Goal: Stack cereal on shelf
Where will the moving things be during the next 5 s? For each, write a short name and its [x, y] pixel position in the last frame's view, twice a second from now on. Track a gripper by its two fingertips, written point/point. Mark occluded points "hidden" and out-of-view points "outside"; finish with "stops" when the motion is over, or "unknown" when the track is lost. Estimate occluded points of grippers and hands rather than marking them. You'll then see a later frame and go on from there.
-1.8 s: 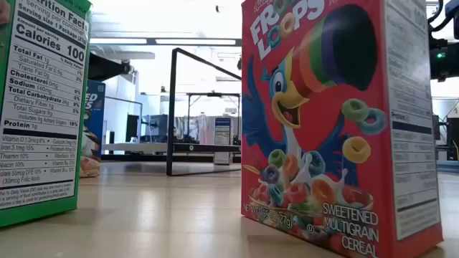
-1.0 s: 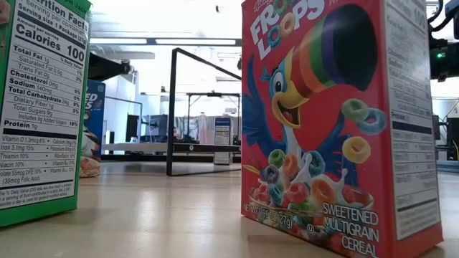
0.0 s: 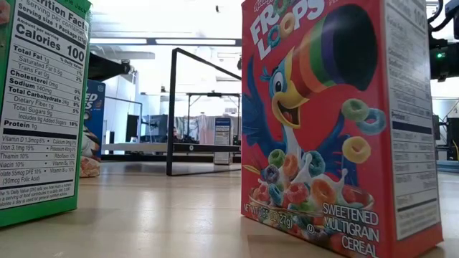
robot's left gripper: [125, 69]/[125, 69] [125, 69]/[125, 69] [126, 63]/[126, 62] [124, 37]/[124, 36] [127, 41]/[126, 41] [132, 60]/[132, 60] [135, 71]/[135, 71] [134, 77]/[134, 76] [133, 87]/[132, 87] [132, 90]/[132, 90] [132, 91]/[132, 91]
robot's right gripper: [351, 84]/[351, 84] [351, 84]/[351, 84] [351, 85]/[351, 85] [351, 84]/[351, 84] [354, 50]/[354, 50] [346, 44]/[347, 45] [328, 69]/[335, 75] [346, 78]/[374, 89] [359, 110]/[399, 112] [359, 125]/[397, 123] [365, 129]/[388, 128]

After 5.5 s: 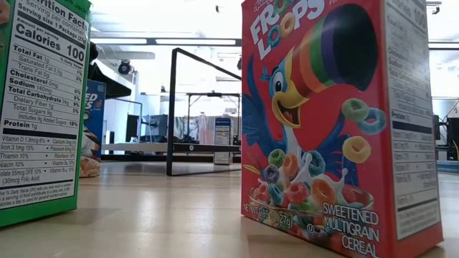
red Froot Loops box: hidden hidden hidden [191, 91] [184, 108] [178, 116] [168, 119] stops
robot's left gripper: [131, 93]/[131, 93] [132, 89]/[132, 89] [132, 89]/[132, 89] [132, 89]/[132, 89] [132, 90]/[132, 90] [132, 89]/[132, 89] [131, 90]/[131, 90] [130, 96]/[130, 96] [144, 93]/[144, 93] [166, 99]/[166, 99] [172, 110]/[172, 110]
robot's right gripper: [347, 111]/[364, 112] [290, 35]/[301, 41] [212, 32]/[219, 41] [193, 91]/[201, 97] [185, 103]/[193, 108] [180, 107]/[191, 111] [174, 100]/[186, 106] [208, 83]/[209, 83] [234, 45]/[234, 45] [264, 54]/[264, 54] [271, 65]/[271, 65]

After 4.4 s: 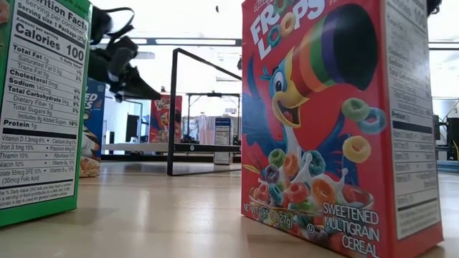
robot's left gripper: [163, 97]/[163, 97] [173, 106]/[173, 106] [171, 121]/[171, 121] [164, 124]/[164, 124] [151, 130]/[152, 130] [149, 129]/[149, 129] [155, 125]/[155, 125] [151, 127]/[151, 127] [150, 127]/[150, 127] [148, 121]/[149, 121] [151, 114]/[151, 114]
robot's right gripper: [261, 52]/[261, 52] [271, 64]/[271, 64] [273, 75]/[273, 75] [275, 82]/[275, 82] stops

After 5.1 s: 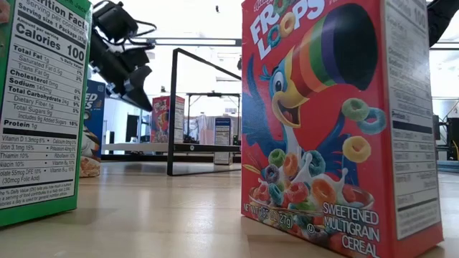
robot's left gripper: [152, 109]/[152, 109] [148, 114]/[149, 114] [156, 109]/[156, 109] [149, 117]/[150, 117] [151, 115]/[152, 115] [159, 102]/[159, 102] [175, 74]/[175, 74] [177, 64]/[177, 64] [169, 65]/[169, 65] [168, 73]/[168, 73] [165, 88]/[166, 88]
robot's right gripper: [275, 83]/[275, 83] [275, 83]/[275, 83] [275, 83]/[275, 83] [275, 83]/[275, 83] [275, 82]/[275, 82] [273, 85]/[273, 85] [271, 73]/[271, 73] [263, 65]/[264, 66] [264, 60]/[271, 67] [271, 65]/[280, 72] [265, 65]/[273, 74]

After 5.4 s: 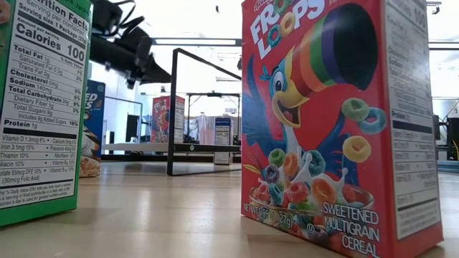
green Apple Jacks box: hidden hidden hidden hidden hidden hidden hidden hidden hidden [219, 68] [208, 90]
robot's left gripper: [175, 80]/[175, 80] [175, 76]/[175, 76] [173, 84]/[173, 84] [173, 85]/[173, 85] [174, 84]/[174, 84] [174, 84]/[174, 84] [172, 87]/[172, 87] [172, 88]/[172, 88] stops
robot's right gripper: [265, 66]/[271, 73] [248, 82]/[248, 82] [256, 78]/[257, 79] [307, 96]/[312, 98] [314, 119]/[333, 120] [311, 134]/[330, 135] [313, 137]/[323, 138] [293, 101]/[301, 103] [250, 48]/[257, 55] [220, 62]/[226, 70] [210, 82]/[216, 89]

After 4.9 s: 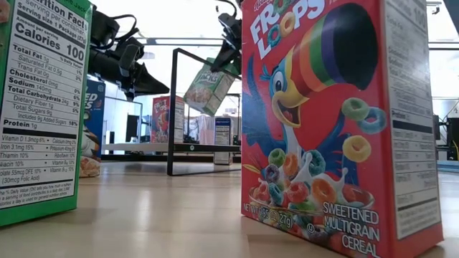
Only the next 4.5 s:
green Apple Jacks box: [210, 87] [202, 99] [207, 110] [212, 118] [212, 118] [212, 118] [211, 118] [205, 118] [201, 118] [200, 118]
robot's right gripper: [212, 78]/[218, 86] [204, 93]/[211, 99] [203, 98]/[212, 105] [202, 98]/[211, 105] [202, 96]/[211, 103] [219, 84]/[223, 87] [227, 93]/[227, 94] [224, 100]/[225, 101] [216, 98]/[217, 99] [216, 87]/[216, 87]

